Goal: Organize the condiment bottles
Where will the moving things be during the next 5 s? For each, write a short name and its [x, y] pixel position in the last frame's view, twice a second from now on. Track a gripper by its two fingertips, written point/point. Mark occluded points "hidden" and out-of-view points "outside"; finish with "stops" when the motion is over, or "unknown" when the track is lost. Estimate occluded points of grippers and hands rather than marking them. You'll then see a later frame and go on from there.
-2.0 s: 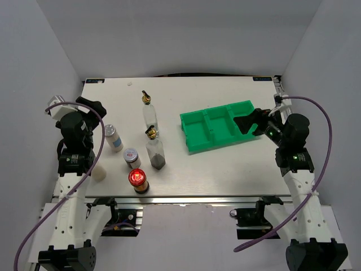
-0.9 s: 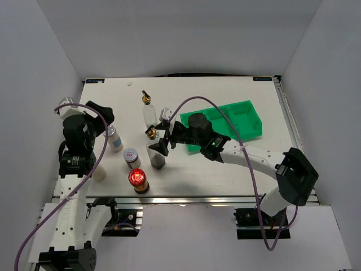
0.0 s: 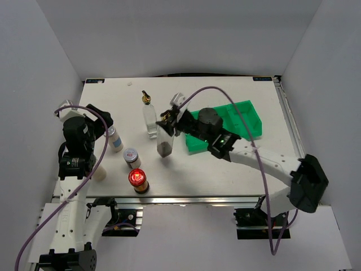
gold-spout glass bottle with dark contents: [165, 136] [240, 86] [248, 88] [249, 89] [254, 94] [252, 94] hidden hidden hidden [249, 101] [249, 101]
robot's left gripper: [92, 125]/[108, 113] [91, 126]/[106, 113] [91, 128]/[106, 115] [92, 129]/[107, 116] [93, 130]/[108, 117] [92, 131]/[107, 118] [93, 132]/[107, 118] stops
robot's right gripper: [156, 120]/[161, 113] [236, 62]/[245, 59] [248, 68]/[256, 66] [252, 65]/[260, 64] [259, 67]/[268, 66] [254, 72]/[263, 73] [256, 78]/[264, 81] [257, 80]/[264, 83] [254, 71]/[272, 80] [236, 66]/[259, 64] [157, 118]/[168, 102]

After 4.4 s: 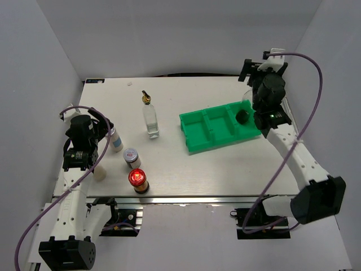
gold-spout clear glass bottle: [150, 117] [150, 117] [150, 117] [151, 117] [190, 124] [244, 126] [261, 120] [253, 110] stops
robot's right gripper: [245, 64]/[268, 65] [162, 115]/[173, 98] [140, 106]/[151, 95] [139, 101]/[144, 96] [168, 106]/[174, 99] [245, 101]/[255, 100] [263, 93]/[273, 93] [253, 90]/[262, 88] [253, 87]/[262, 86] [251, 91]/[259, 90] [252, 88]/[272, 87]

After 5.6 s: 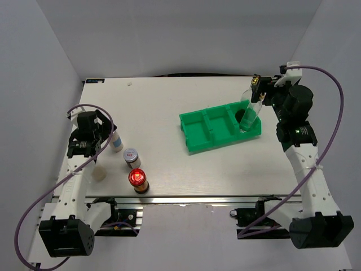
silver-lid shaker with blue label: [113, 138] [113, 138] [113, 138] [117, 135] [146, 124] [214, 103] [221, 103] [216, 107] [214, 111] stops
robot's left gripper: [96, 138]/[111, 125] [100, 141]/[114, 129] [101, 138]/[115, 126] [108, 133]/[119, 126] [135, 104]/[148, 99] [211, 93]/[224, 94] [217, 96]/[229, 98] [210, 101]/[222, 103] [209, 104]/[221, 106] [207, 101]/[224, 103] [154, 91]/[175, 89]
robot's right gripper: [252, 85]/[274, 83] [233, 101]/[253, 93] [230, 106]/[248, 97] [229, 108]/[247, 99] [227, 117]/[243, 107] [229, 124]/[246, 112] [230, 122]/[248, 111] [231, 119]/[249, 110] [231, 118]/[249, 110] [229, 120]/[247, 111] [199, 139]/[210, 124]

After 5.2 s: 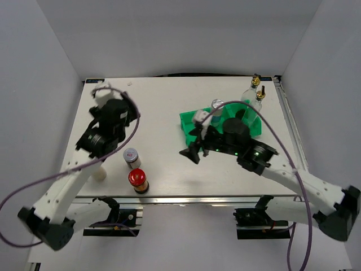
silver-lid shaker with beige contents: [93, 167] [93, 167] [93, 167] [93, 167] [93, 167] [93, 167] [94, 165] [97, 142] [124, 123] [157, 125] [159, 128]
robot's left gripper: [113, 115]/[133, 106] [74, 142]/[92, 125] [80, 135]/[99, 120] [83, 141]/[97, 126] [78, 159]/[94, 144] [81, 167]/[96, 154] [83, 166]/[96, 155] [83, 147]/[96, 136] [115, 117]/[129, 109] [146, 119]/[160, 115] [148, 122]/[163, 118]
robot's right gripper: [179, 151]/[188, 133] [123, 168]/[125, 149] [128, 168]/[132, 150] [169, 138]/[180, 124] [182, 137]/[195, 125] [181, 139]/[194, 127] [181, 139]/[194, 128] [180, 145]/[190, 132] [170, 146]/[178, 130] [157, 141]/[164, 124] [150, 133]/[158, 118]

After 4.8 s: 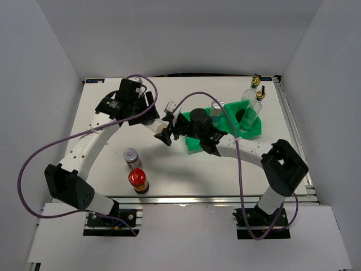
silver-lid shaker with beige contents: [156, 125] [162, 130] [164, 133] [187, 130] [215, 120] [226, 116] [223, 118] [222, 120] stops
robot's left gripper: [144, 121]/[159, 117] [149, 123]/[164, 119] [147, 118]/[165, 113] [135, 106]/[153, 98] [134, 115]/[152, 107] [127, 119]/[145, 111] [125, 125]/[143, 116] [122, 128]/[140, 120] stops
robot's right gripper: [154, 135]/[161, 119] [149, 132]/[156, 119] [153, 136]/[160, 123] [175, 132]/[184, 121] [214, 112]/[229, 107] [217, 111]/[231, 107] [214, 114]/[227, 111] [214, 113]/[229, 110] [215, 113]/[228, 110] [214, 116]/[227, 113] [215, 119]/[231, 116]

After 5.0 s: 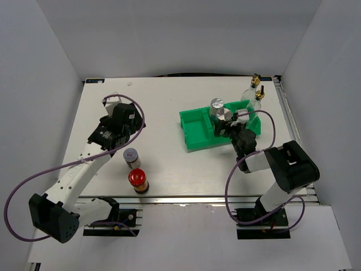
red-lid sauce jar: [139, 181] [139, 181] [139, 181] [139, 181] [139, 181] [142, 181] [163, 163] [188, 120] [192, 115] [192, 115] [194, 117]
robot's left gripper: [121, 129]/[139, 120] [118, 133]/[136, 124] [113, 137]/[130, 127] [111, 140]/[129, 131] [110, 142]/[128, 132] [110, 141]/[127, 132] [110, 141]/[128, 132] [111, 142]/[129, 133] [113, 143]/[131, 134] [114, 148]/[132, 140] [118, 152]/[135, 144]
robot's right gripper: [215, 119]/[231, 116] [218, 113]/[236, 111] [177, 157]/[188, 140] [148, 192]/[150, 172] [130, 185]/[136, 166] [129, 182]/[135, 168] [152, 161]/[160, 147] [177, 113]/[190, 104] [184, 108]/[197, 101] [184, 110]/[196, 104] [184, 104]/[200, 98]

